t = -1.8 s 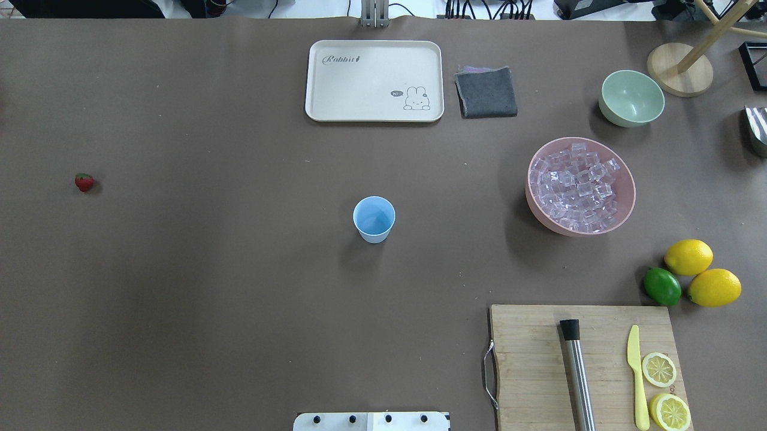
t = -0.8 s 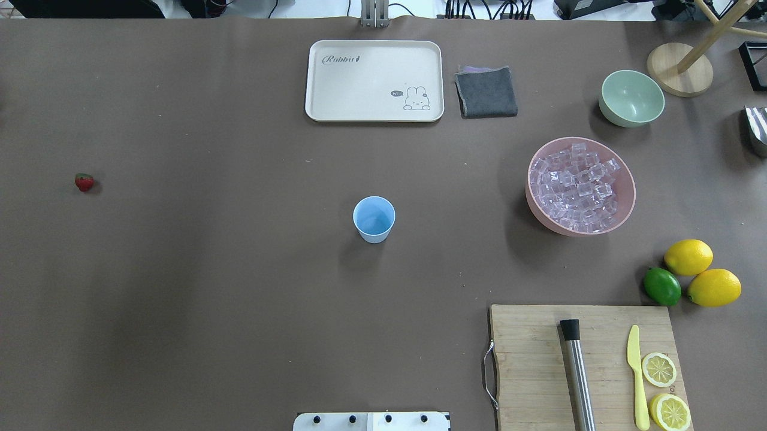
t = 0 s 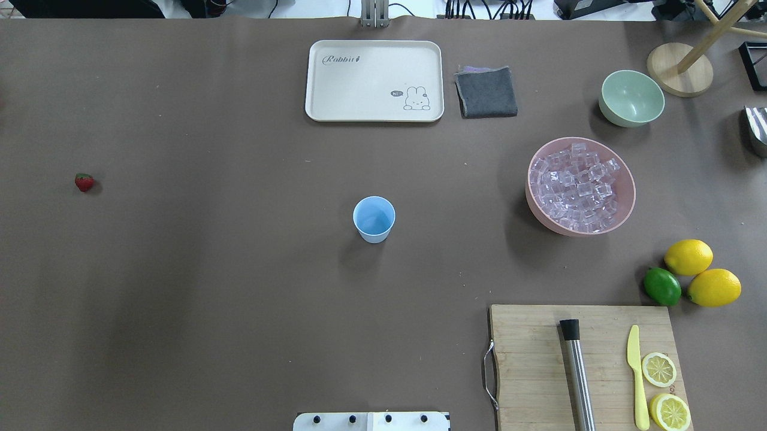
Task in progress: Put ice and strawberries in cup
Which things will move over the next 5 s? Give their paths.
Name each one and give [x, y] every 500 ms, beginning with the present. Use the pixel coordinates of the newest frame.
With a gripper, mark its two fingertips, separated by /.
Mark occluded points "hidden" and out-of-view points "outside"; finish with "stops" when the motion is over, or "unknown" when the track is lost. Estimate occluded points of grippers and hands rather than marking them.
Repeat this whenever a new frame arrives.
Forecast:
black robot gripper: outside outside outside outside outside outside outside [674, 132]/[724, 132] [610, 143]/[664, 145] [568, 157]/[620, 162] [559, 165]/[610, 173]

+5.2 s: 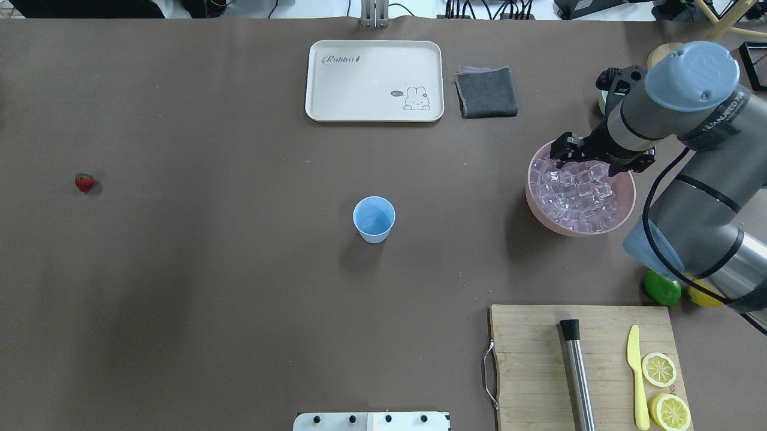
clear ice cube: [597, 172] [597, 172] [597, 172] [597, 172] [597, 172] [597, 172] [597, 172] [596, 173] [592, 170] [552, 161] [486, 158]
black robot gripper: [558, 166]/[609, 176] [579, 145]/[627, 166] [581, 145]/[625, 167] [574, 157]/[617, 179] [573, 162]/[616, 183] [575, 164]/[618, 185] [578, 167]/[616, 186] [584, 170]/[607, 182] [582, 167]/[599, 177] [543, 158]/[560, 167] [476, 157]/[494, 164]

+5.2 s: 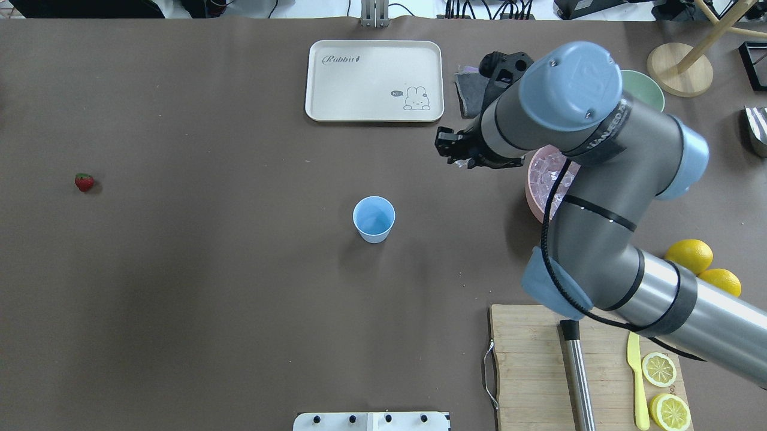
clear ice cube: [461, 162] hidden hidden hidden hidden [376, 224] stops
black robot gripper: [452, 160]/[470, 166] [392, 192]/[410, 196] [368, 212]/[387, 214] [364, 217]/[386, 219] [360, 212]/[392, 216] [356, 205]/[401, 210] [416, 158]/[466, 174] [474, 148]/[525, 165] [524, 155]/[575, 171] [560, 163]/[611, 177] [554, 173]/[605, 187]

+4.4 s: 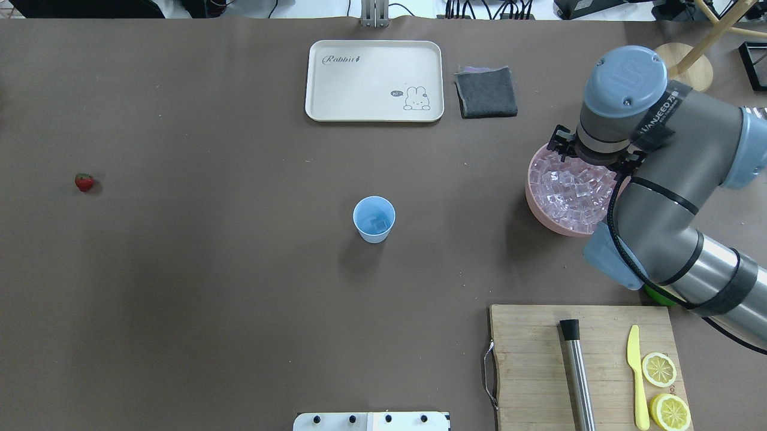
clear ice cube: [584, 189] [584, 189] [583, 189] [582, 190] [580, 190] [582, 191] [586, 191] [564, 182] [530, 168] [497, 154] [446, 171]
black robot gripper: [562, 160]/[612, 175] [556, 170]/[606, 184] [550, 180]/[600, 193] [552, 182]/[599, 195] [556, 184]/[595, 194] [565, 186]/[594, 194] [576, 188]/[596, 195] [555, 179]/[573, 185] [521, 165]/[540, 171] [488, 151]/[507, 157] [437, 168]/[456, 173]

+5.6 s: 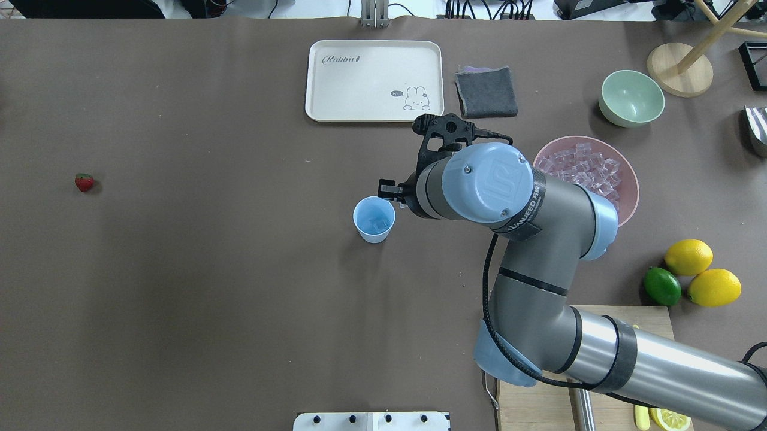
clear ice cube: [405, 202] [388, 209] [377, 216] [367, 224] stops
black robot gripper: [395, 199]/[415, 205] [378, 206]/[397, 211] [365, 208]/[394, 214] [352, 208]/[393, 217] [363, 200]/[409, 210] [417, 184]/[468, 199] [484, 174]/[538, 187] [547, 166]/[602, 176] [565, 166]/[616, 172] [563, 168]/[608, 172] [558, 170]/[599, 172]

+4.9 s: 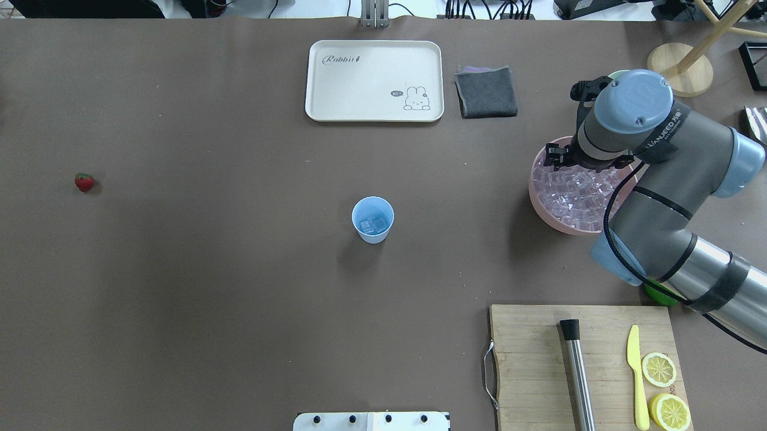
black robot gripper: [557, 170]/[599, 172] [559, 171]/[600, 172] [561, 171]/[601, 172] [564, 172]/[599, 172] [573, 171]/[591, 171] [575, 168]/[589, 168] [567, 169]/[597, 170] [564, 173]/[602, 180] [567, 179]/[599, 186] stops

